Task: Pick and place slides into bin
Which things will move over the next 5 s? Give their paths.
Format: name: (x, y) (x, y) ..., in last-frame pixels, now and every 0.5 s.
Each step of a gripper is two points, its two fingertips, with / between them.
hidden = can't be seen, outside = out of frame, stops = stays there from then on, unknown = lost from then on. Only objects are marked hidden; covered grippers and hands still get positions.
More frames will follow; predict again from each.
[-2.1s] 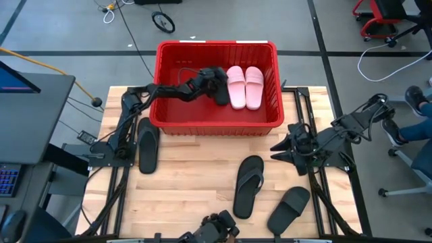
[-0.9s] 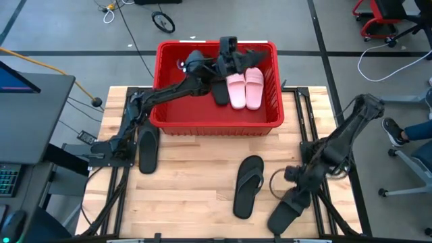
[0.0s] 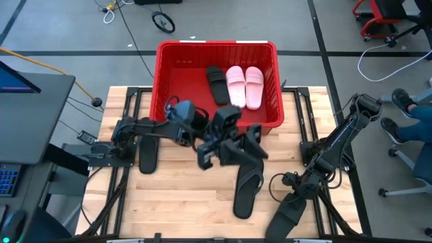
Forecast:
black slide sandal: (286, 218) (286, 219) (286, 220) (286, 221) (285, 221) (284, 219) (281, 222) (283, 199) (283, 197) (283, 196) (281, 189)
robot's left gripper: (266, 156)/(256, 162) (265, 209)/(260, 217) (278, 233)/(280, 238) (274, 225)/(276, 227) (274, 210)/(276, 215) (274, 213)/(277, 218) (278, 215)/(278, 216) (278, 207)/(278, 208) (271, 208)/(271, 209) (266, 210)/(267, 211) (265, 212)/(266, 213)
robot's right gripper: (290, 207)/(293, 203) (289, 211)/(291, 207) (290, 212)/(292, 208) (291, 212)/(292, 207) (289, 212)/(291, 207) (300, 234)/(299, 231) (288, 234)/(288, 234) (280, 199)/(280, 199) (287, 197)/(287, 196) (288, 196)/(288, 191) (285, 194)/(285, 187)

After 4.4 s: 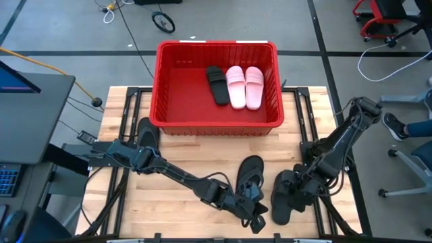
black slide sandal: (283, 198) (281, 191) (279, 184) (278, 180) (277, 179) (274, 175) (272, 170) (272, 169) (268, 169) (257, 168) (257, 173)
black flip-flop: (248, 186) (248, 186) (248, 186) (248, 186) (246, 184) (240, 176) (235, 169) (235, 169) (231, 168) (221, 165) (220, 165)
robot's left gripper: (267, 210)/(267, 211) (266, 212)/(266, 212) (264, 211)/(265, 212) (264, 214)/(264, 214) (263, 216)/(263, 217) (260, 227)/(260, 227) (255, 236)/(255, 236) stops
robot's right gripper: (288, 196)/(289, 192) (285, 194)/(286, 187) (278, 178)/(279, 171) (287, 196)/(290, 191) (285, 205)/(289, 201) (253, 189)/(257, 185) (275, 177)/(279, 173) (287, 176)/(291, 173) (281, 177)/(285, 174) (269, 176)/(271, 174) (268, 180)/(268, 180)

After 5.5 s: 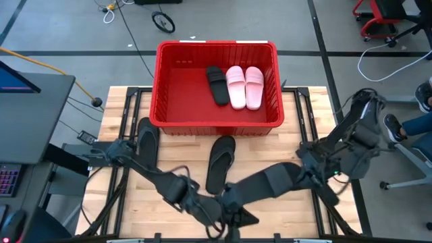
black slide sandal: (267, 183) (273, 178) (268, 160) (261, 138) (225, 86) (212, 78) (207, 83) (204, 80) (196, 80) (191, 85) (189, 89)
robot's left gripper: (259, 221)/(259, 221) (250, 178)/(252, 182) (255, 159)/(260, 169) (249, 145)/(251, 148) (220, 94)/(222, 96) (206, 78)/(209, 78) (202, 91)/(205, 90) (204, 80)/(206, 79) (194, 87)/(198, 86) (185, 91)/(194, 89) (183, 90)/(190, 89)
robot's right gripper: (291, 190)/(291, 190) (297, 182)/(297, 182) (288, 165)/(288, 165) (278, 138)/(278, 137) (280, 118)/(280, 112) (286, 88)/(293, 78) (287, 85)/(293, 76) (287, 85)/(293, 76) (287, 85)/(293, 76) (284, 90)/(289, 81) (283, 92)/(288, 82)

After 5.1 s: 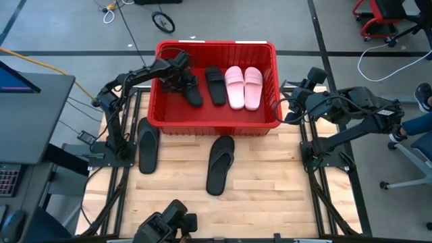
black flip-flop: (220, 165) (220, 165) (220, 165) (220, 165) (220, 165) (218, 164) (216, 164) (219, 166) (218, 165) (213, 174) (204, 127)
robot's left gripper: (183, 91)/(190, 89) (185, 93)/(192, 91) (211, 62)/(215, 60) (223, 102)/(224, 104) (210, 160)/(214, 165) (209, 163)/(215, 168) (219, 169)/(223, 173) (223, 170)/(229, 176) (226, 162)/(231, 166) (230, 183)/(230, 183) (210, 123)/(210, 123)
robot's right gripper: (283, 92)/(288, 83) (282, 94)/(287, 84) (275, 112)/(278, 103) (256, 144)/(258, 137) (260, 166)/(263, 161) (258, 167)/(261, 162) (258, 167)/(260, 162) (258, 167)/(260, 162) (258, 167)/(260, 162) (258, 168)/(260, 162) (265, 169)/(265, 163)

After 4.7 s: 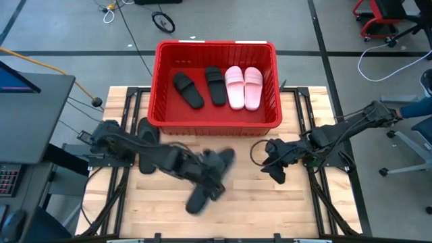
black flip-flop: (210, 180) (200, 92) (211, 97) (221, 102) (232, 107) stops
robot's left gripper: (222, 178)/(222, 178) (209, 95)/(209, 95) (224, 103)/(224, 103) (231, 111)/(231, 112) (237, 111)/(237, 113) (235, 106)/(237, 113) (238, 98)/(241, 107) (218, 106)/(223, 112) (195, 152)/(200, 154) (158, 160)/(163, 160) (153, 152)/(159, 152)
robot's right gripper: (261, 171)/(262, 165) (266, 163)/(266, 157) (264, 158)/(264, 152) stops

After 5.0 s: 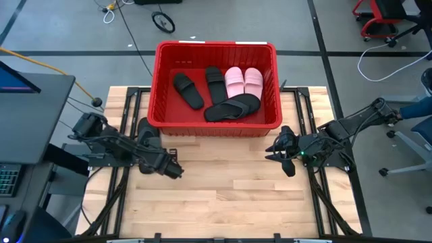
black flip-flop: (148, 145) (148, 145) (155, 153) (187, 119) (187, 77) (190, 97) (198, 106) (200, 108) (202, 106) (202, 108) (201, 113)
robot's left gripper: (153, 152)/(159, 152) (153, 147)/(161, 146) (164, 149)/(164, 149) (206, 154)/(206, 154) (196, 80)/(196, 81) (202, 112)/(202, 112) (200, 114)/(201, 116) (199, 114)/(199, 116) (204, 104)/(205, 106) (203, 112)/(204, 113) (204, 117)/(204, 117)

